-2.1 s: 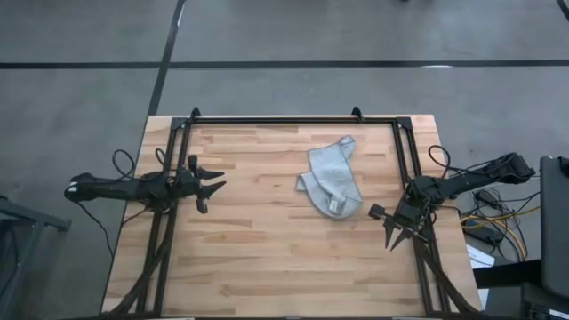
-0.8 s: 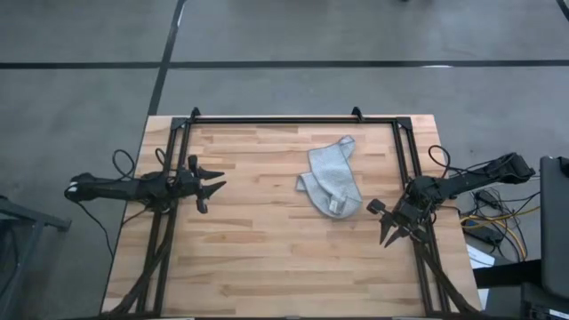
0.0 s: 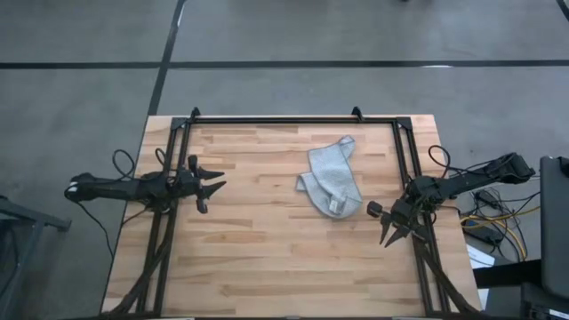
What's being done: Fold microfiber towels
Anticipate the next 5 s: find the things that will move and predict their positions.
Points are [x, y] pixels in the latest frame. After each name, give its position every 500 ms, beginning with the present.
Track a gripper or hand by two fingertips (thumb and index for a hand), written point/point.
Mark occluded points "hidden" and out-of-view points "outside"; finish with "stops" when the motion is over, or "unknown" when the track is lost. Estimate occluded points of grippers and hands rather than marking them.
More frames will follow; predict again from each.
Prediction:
robot's right gripper: [384, 246]/[381, 244] [384, 246]/[381, 244] [384, 246]/[381, 244] [380, 243]/[376, 240] [378, 241]/[375, 239] [376, 238]/[373, 235] [366, 225]/[366, 225] [348, 210]/[348, 210] [342, 203]/[342, 202] stops

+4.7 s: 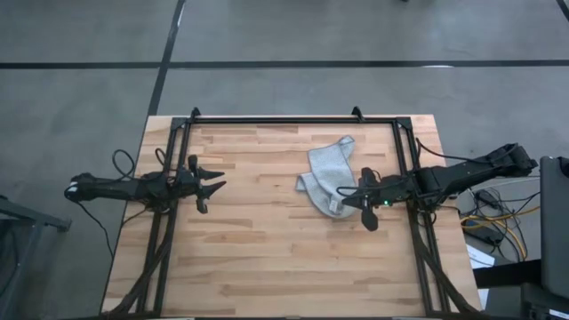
robot's right gripper: [342, 203]/[342, 202] [343, 204]/[343, 203] [345, 199]/[345, 199] [349, 197]/[350, 195] [352, 196]/[354, 191] [352, 202]/[354, 196] [351, 202]/[353, 196] [352, 204]/[354, 199] [352, 207]/[353, 202] [351, 205]/[351, 202] [349, 202]/[349, 202]

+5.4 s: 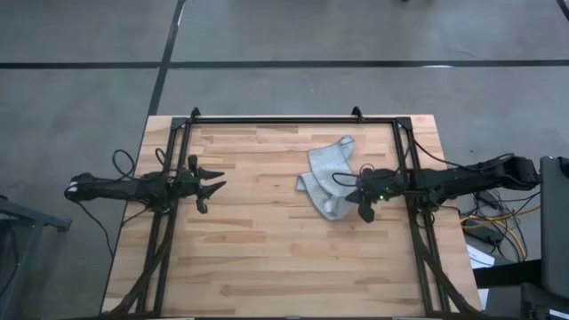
robot's left gripper: [225, 175]/[227, 182] [225, 175]/[227, 182] [225, 175]/[227, 182] [225, 175]/[227, 182] [225, 175]/[227, 182] [224, 173]/[226, 180] [228, 178]/[230, 185] [241, 181]/[243, 188] [264, 182]/[266, 188] [287, 178]/[289, 184] [293, 179]/[295, 184]
robot's right gripper: [345, 199]/[345, 199] [344, 195]/[344, 195] [348, 189]/[348, 189] [355, 188]/[355, 188] stops

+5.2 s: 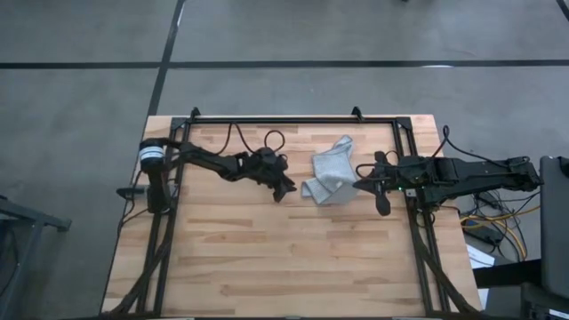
human hand: outside outside outside outside outside [477, 48]/[469, 70] [407, 31]/[407, 52] [336, 14]/[345, 33] outside outside outside
robot's left gripper: [294, 182]/[296, 187] [299, 186]/[302, 189] [301, 183]/[304, 185] [299, 179]/[303, 183] [299, 179]/[302, 184] [300, 190]/[303, 194] [302, 191]/[304, 194] [303, 190]/[303, 191] [309, 185]/[311, 188] [303, 186]/[307, 192] [304, 190]/[306, 195]

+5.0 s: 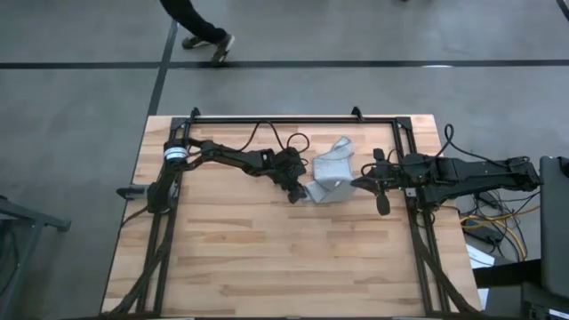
robot's left gripper: [304, 190]/[306, 195] [304, 192]/[305, 193] [304, 191]/[305, 193] [303, 187]/[306, 192] [299, 177]/[301, 184] [298, 181]/[299, 189] [299, 181]/[301, 188] stops

